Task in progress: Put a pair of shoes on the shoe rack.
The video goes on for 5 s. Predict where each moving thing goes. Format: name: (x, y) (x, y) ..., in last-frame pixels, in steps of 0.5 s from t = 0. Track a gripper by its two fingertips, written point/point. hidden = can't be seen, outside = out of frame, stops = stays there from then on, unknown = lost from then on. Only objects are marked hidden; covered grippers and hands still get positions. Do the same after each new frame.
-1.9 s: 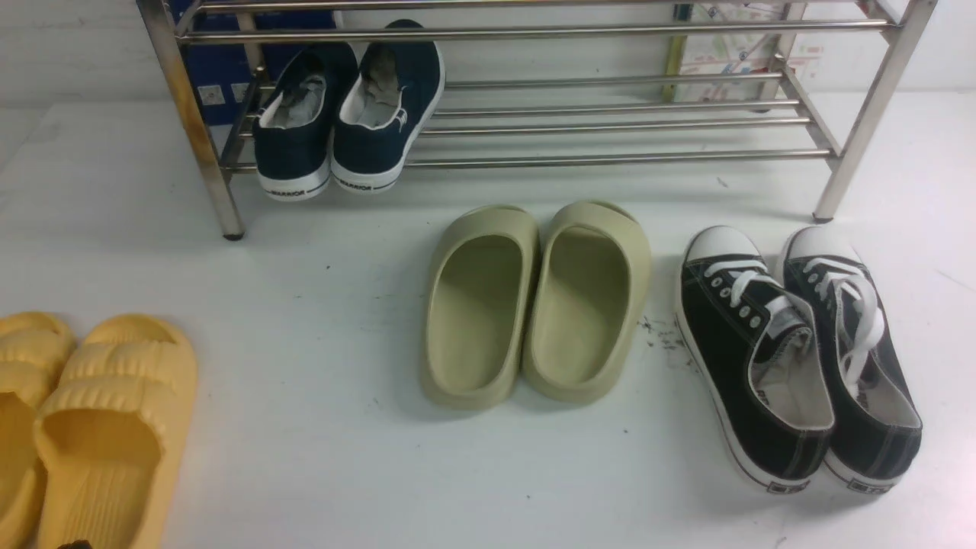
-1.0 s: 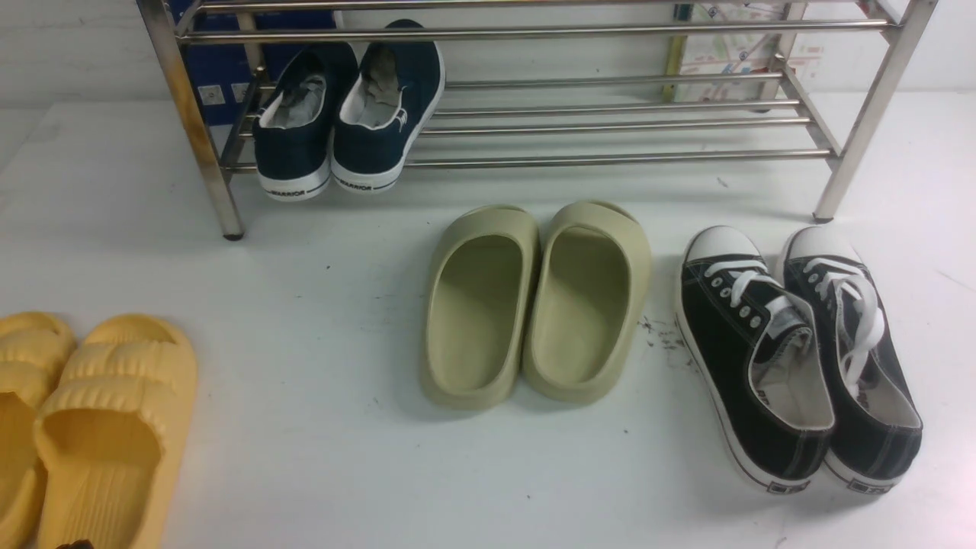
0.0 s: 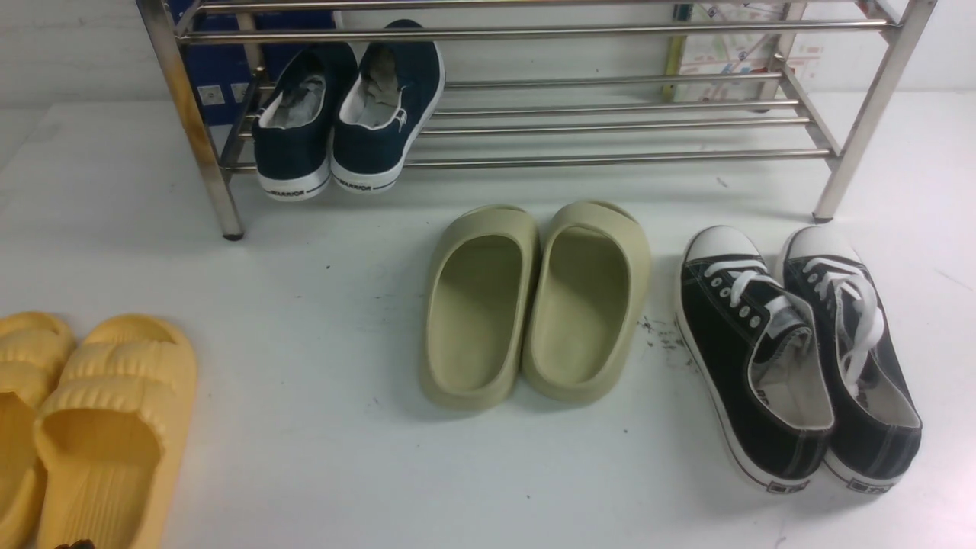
black lace-up sneaker: (755, 358) (755, 358) (755, 358) (755, 358) (752, 354) (724, 244) (679, 174) (666, 135) (653, 133) (644, 131) (644, 131)
robot's right gripper: outside (959, 367)/outside (795, 394)/(854, 406) (769, 395)/(822, 404) (811, 386)/(813, 386) (791, 279)/(794, 279) (732, 201)/(734, 201) (713, 159)/(714, 160) (690, 127)/(704, 131) (736, 130)/(779, 133) (837, 371)/(882, 374)

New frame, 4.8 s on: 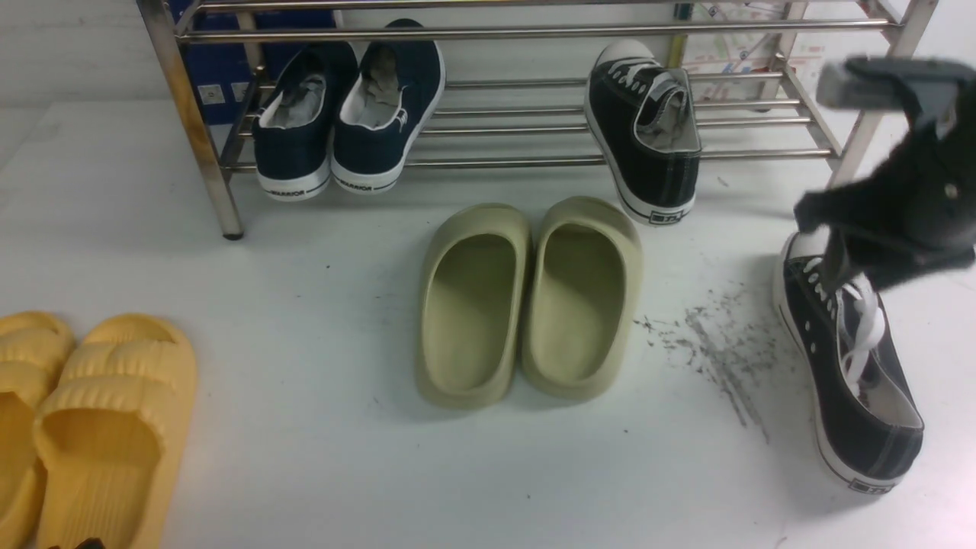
black lace-up sneaker: (849, 358) (872, 359) (894, 360) (840, 260) (790, 175) (762, 152) (745, 131) (739, 118) (732, 124) stops
robot's right gripper: (824, 272)/(870, 273) (816, 412)/(856, 415) (860, 393)/(863, 392) (833, 261)/(835, 260) (793, 218)/(795, 217) (747, 173)/(749, 172) (729, 160)/(731, 159) (722, 153)/(732, 148) (708, 127)/(740, 116) (900, 142)/(903, 142) outside

